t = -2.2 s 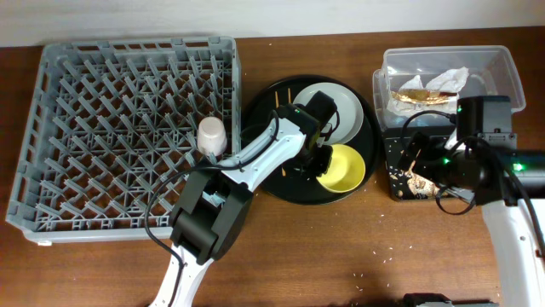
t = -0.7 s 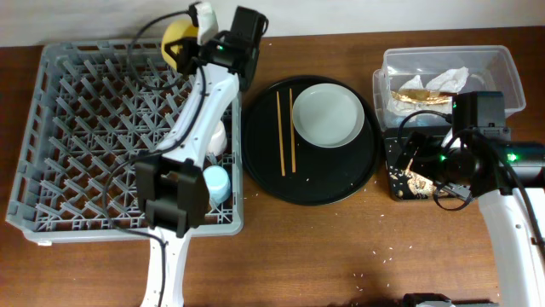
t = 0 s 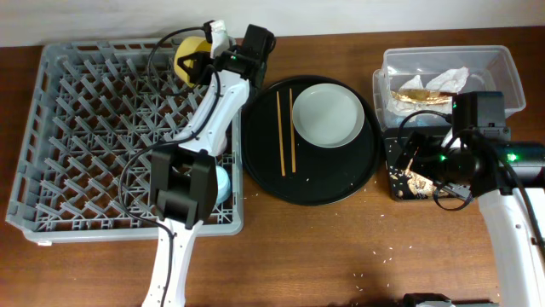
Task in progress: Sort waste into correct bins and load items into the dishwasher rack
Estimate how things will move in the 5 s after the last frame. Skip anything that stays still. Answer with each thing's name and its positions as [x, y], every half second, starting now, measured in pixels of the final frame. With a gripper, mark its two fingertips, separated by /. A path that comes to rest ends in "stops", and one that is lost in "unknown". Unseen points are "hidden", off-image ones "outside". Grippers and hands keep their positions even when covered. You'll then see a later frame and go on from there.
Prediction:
yellow bowl: [192, 60] [209, 68] [209, 76] [209, 83] stops
robot's left gripper: [181, 63]/[181, 63] [198, 65]/[211, 69] [208, 75]/[230, 88] [266, 91]/[301, 102] [285, 114]/[312, 119] [279, 113]/[307, 117] [280, 110]/[303, 112] [287, 115]/[304, 115] [297, 123]/[306, 124] [301, 120]/[301, 120] [253, 60]/[253, 60]

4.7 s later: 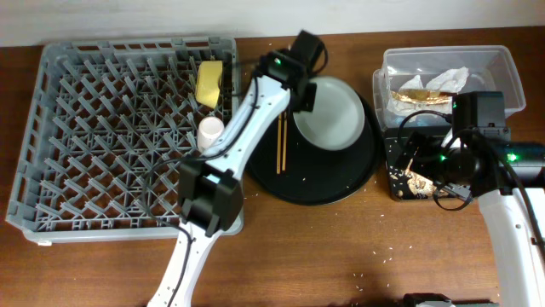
pale grey plate: [329, 113] hidden hidden hidden [170, 85] stops
wooden chopstick: [279, 131] [279, 131] [279, 131] [279, 131] [279, 131] [279, 131] [279, 131] [279, 131] [279, 131] [277, 128] [271, 119]
robot's left gripper: [295, 101]/[295, 101] [190, 58]/[190, 58] [120, 53]/[120, 53] [136, 69]/[136, 69] [149, 76]/[166, 79] [195, 65]/[225, 70] [268, 105]/[291, 108] [269, 120]/[286, 120] [271, 119]/[285, 119] [275, 124]/[277, 124] [276, 113]/[276, 113]

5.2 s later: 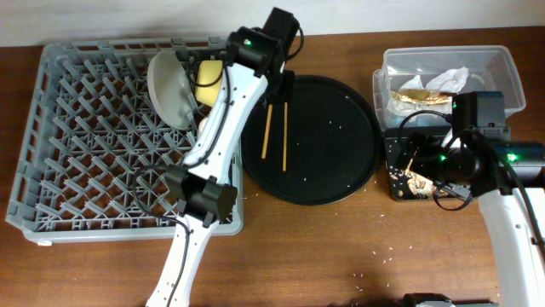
wooden chopstick: [269, 115] [211, 124] [183, 150] [194, 165] [198, 167] [198, 167] [198, 167] [198, 167] [198, 167] hidden hidden
wooden chopstick: [285, 129] [285, 129] [285, 129] [285, 129] [285, 129] [285, 129] [285, 129] [284, 129] [279, 123] [263, 106] [232, 115]
robot's left gripper: [273, 98]/[273, 98] [244, 80]/[244, 80] [185, 130]/[185, 130] [182, 140]/[199, 140] [230, 98]/[247, 100] [272, 122]/[285, 124] [279, 126]/[289, 127] [282, 131]/[286, 131] [281, 135]/[281, 135] [261, 100]/[261, 100] [218, 108]/[218, 108]

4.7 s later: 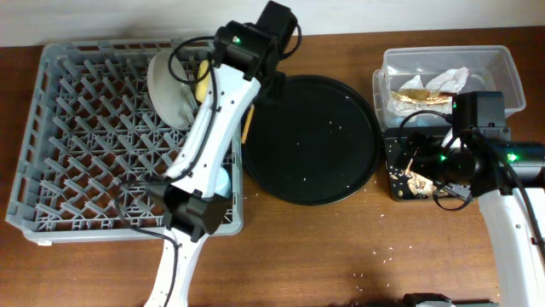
wooden chopstick: [255, 97] [217, 127] [198, 149] [199, 159] stops
robot's left gripper: [256, 96]/[256, 96] [197, 122]/[197, 122] [196, 152]/[196, 152] [186, 153]/[204, 153] [127, 103]/[182, 99] [112, 103]/[172, 97] stops
robot's right gripper: [401, 157]/[444, 179] [401, 157]/[444, 179] [401, 157]/[444, 179] [401, 157]/[444, 179] [401, 157]/[444, 179] [401, 157]/[444, 179] [408, 181]/[457, 195] [393, 175]/[436, 178] [382, 182]/[422, 184] [375, 186]/[415, 185] [375, 186]/[415, 185]

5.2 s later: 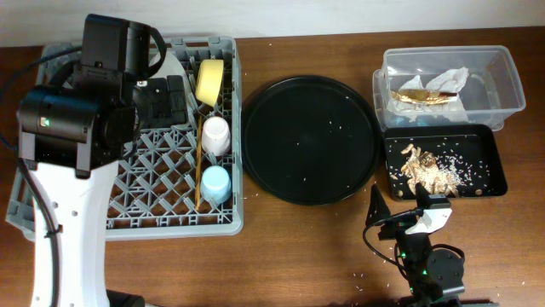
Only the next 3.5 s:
robot's left gripper: [111, 103]/[172, 97] [117, 79]/[177, 70] [111, 128]/[164, 118] [127, 186]/[178, 184] [144, 189]/[193, 195] [147, 192]/[195, 199] stops

